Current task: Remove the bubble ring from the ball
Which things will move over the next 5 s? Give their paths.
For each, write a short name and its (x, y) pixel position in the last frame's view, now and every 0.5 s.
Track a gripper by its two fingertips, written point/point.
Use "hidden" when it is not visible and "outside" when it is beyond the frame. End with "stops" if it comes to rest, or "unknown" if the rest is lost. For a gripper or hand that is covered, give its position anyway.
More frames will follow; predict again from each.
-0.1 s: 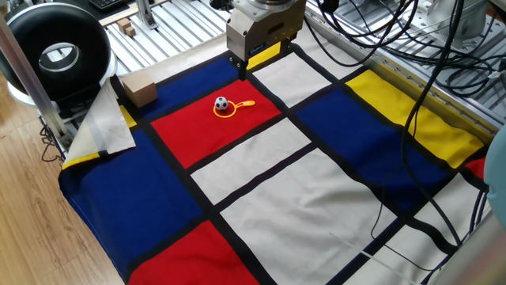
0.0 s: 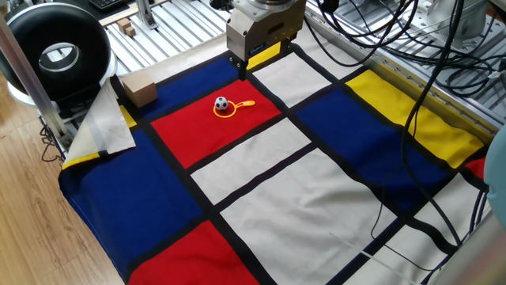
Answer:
gripper: (244, 76)/(284, 54) (260, 63)/(262, 61) (245, 50)/(248, 49) (248, 56)/(250, 55) (254, 71)/(257, 69) (254, 80)/(257, 78) (261, 82)/(263, 80) (257, 78)/(258, 76) (252, 79)/(253, 77) (245, 73)/(246, 71) (242, 49)/(243, 47)

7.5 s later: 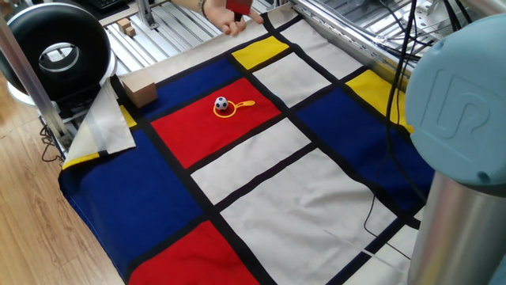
gripper: (241, 6)/(242, 3) (236, 22)/(237, 20) (219, 44)/(220, 42) (219, 50)/(220, 48) (230, 52)/(231, 50) (244, 53)/(245, 52) (251, 52)/(252, 51) (250, 55)/(251, 53) (248, 52)/(249, 50) (246, 48)/(247, 46) (240, 48)/(241, 46)

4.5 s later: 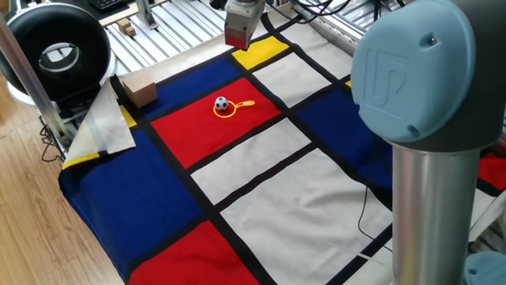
gripper: (246, 48)/(247, 46) (240, 48)/(241, 46) (237, 72)/(239, 66) (236, 88)/(237, 77) (235, 92)/(235, 87) (237, 93)/(238, 87) (234, 89)/(235, 83) (234, 92)/(235, 86) (237, 99)/(237, 93) (238, 102)/(238, 96) (241, 105)/(241, 99)

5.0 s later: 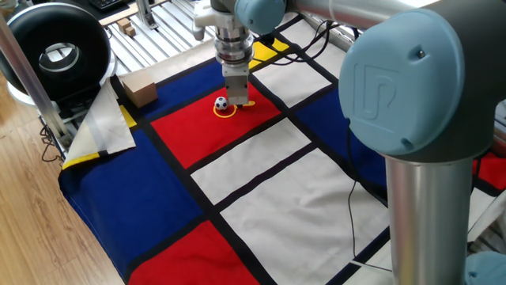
yellow bubble ring: (233, 108) (233, 108) (233, 108) (233, 108) (233, 108) (233, 108) (233, 107) (229, 104) (226, 99) (226, 91) (233, 86)
gripper: (240, 105)/(241, 99) (241, 106)/(241, 101) (241, 107)/(241, 101) (241, 107)/(241, 101) (242, 108)/(242, 102) (243, 106)/(243, 104) (242, 107)/(243, 105) (239, 103)/(239, 101) (235, 99)/(235, 97) (236, 91)/(236, 89) (242, 80)/(243, 78)

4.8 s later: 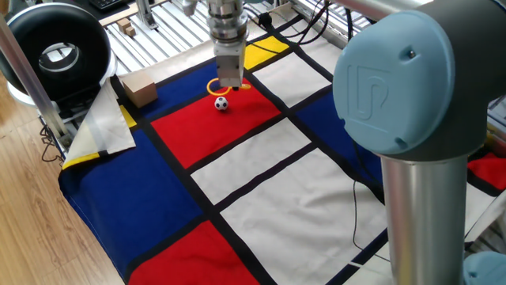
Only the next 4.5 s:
yellow bubble ring: (228, 87) (240, 85) (253, 82) (253, 79) (249, 80) (249, 81) (249, 83) (248, 89) stops
gripper: (237, 87)/(237, 85) (247, 78)/(247, 76) (261, 83)/(261, 81) (267, 81)/(267, 79) (257, 81)/(258, 80) (257, 85)/(259, 83) (258, 86)/(260, 84) (255, 88)/(259, 84) (254, 90)/(264, 82) (261, 81)/(263, 79)

